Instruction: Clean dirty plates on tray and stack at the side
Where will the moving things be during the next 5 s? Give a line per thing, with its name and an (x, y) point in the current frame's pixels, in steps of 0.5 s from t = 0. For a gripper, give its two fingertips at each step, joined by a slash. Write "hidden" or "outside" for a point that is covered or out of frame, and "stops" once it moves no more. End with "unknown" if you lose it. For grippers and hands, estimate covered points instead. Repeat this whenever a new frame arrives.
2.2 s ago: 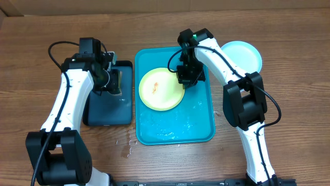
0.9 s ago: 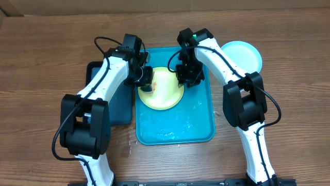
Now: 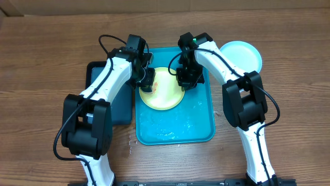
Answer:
green sponge: (148, 83) (149, 83) (149, 84) (149, 85) (149, 86) (155, 88) (156, 82) (155, 79) (155, 86) (147, 87) (149, 88)
robot's left gripper: (148, 83)/(148, 83) (148, 84)/(149, 84) (146, 84)/(151, 84) (146, 84)/(151, 85) (148, 88)/(148, 88) (154, 90)/(154, 90) (156, 77)/(156, 77) (156, 90)/(156, 90) (153, 88)/(153, 88) (145, 88)/(145, 88) (148, 91)/(149, 91)

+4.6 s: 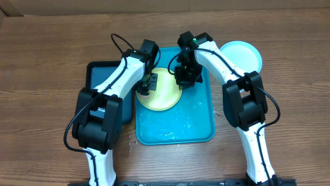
green sponge: (146, 87) (150, 88) (155, 76) (153, 90) (155, 89) (153, 85) (157, 86) (156, 83) (141, 92) (126, 101) (123, 103)
robot's left gripper: (143, 89)/(143, 89) (151, 91)/(151, 91) (154, 78)/(154, 78) (150, 93)/(150, 93) (157, 91)/(157, 91) (151, 89)/(152, 89) (160, 96)/(160, 96) (141, 75)/(141, 75) (123, 95)/(123, 95) (111, 96)/(125, 93) (109, 80)/(129, 73)

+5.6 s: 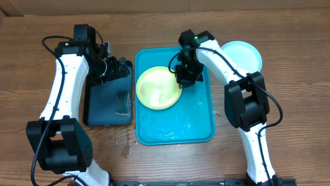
yellow plate: (159, 88) (165, 71) (157, 68) (129, 70) (102, 65) (87, 49) (66, 38) (63, 40) (65, 43) (73, 50) (116, 58)
robot's left gripper: (106, 81)/(129, 74) (106, 81)/(129, 74) (102, 79)/(124, 71) (49, 94)/(70, 76) (47, 96)/(68, 77) stops
robot's right gripper: (181, 87)/(181, 87) (189, 69)/(189, 69) (184, 69)/(184, 69) (149, 72)/(149, 72) (126, 60)/(126, 60) (116, 40)/(116, 40) (102, 28)/(102, 28) (94, 30)/(94, 30) (94, 30)/(94, 30) (106, 46)/(106, 46) (135, 53)/(135, 53)

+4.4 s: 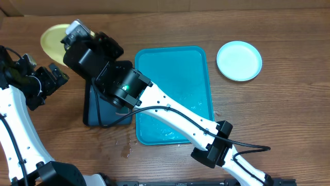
yellow plate: (65, 46) (102, 65) (175, 29) (263, 22) (255, 36) (247, 50) (240, 60) stops
robot's right gripper: (102, 40)/(102, 40) (131, 57)/(131, 57) (202, 35)/(202, 35) (284, 39)/(284, 39) (275, 58)/(275, 58) (265, 71)/(265, 71) (253, 75)/(264, 83) (229, 67)/(240, 72) (215, 85)/(223, 86) (210, 96)/(217, 97) (204, 98)/(211, 98)

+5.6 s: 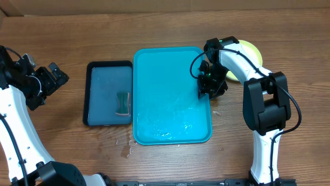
robot's right gripper: (200, 99)/(209, 99) (191, 66)/(212, 63) (189, 58)/(209, 54) (189, 58)/(209, 54) (189, 58)/(209, 54) (186, 48)/(209, 41) (207, 34)/(238, 20) (274, 49)/(325, 26) (294, 104)/outside (275, 112)/(322, 101) (266, 104)/(311, 94)

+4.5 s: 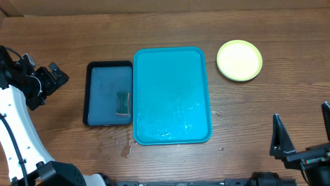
robot's left gripper: (47, 96)/(68, 77) (47, 96)/(68, 77) (47, 96)/(68, 77) (47, 96)/(68, 77) (47, 96)/(68, 77) (47, 96)/(68, 77) (47, 96)/(68, 77) (47, 96)/(68, 77) (47, 96)/(68, 77) (48, 95)/(70, 77) (73, 83)/(102, 74)
robot's right gripper: (275, 112)/(322, 101) (266, 104)/(311, 94) (252, 106)/(291, 96) (248, 106)/(285, 97) (254, 100)/(286, 95) (249, 100)/(275, 101) (242, 104)/(269, 103) stops

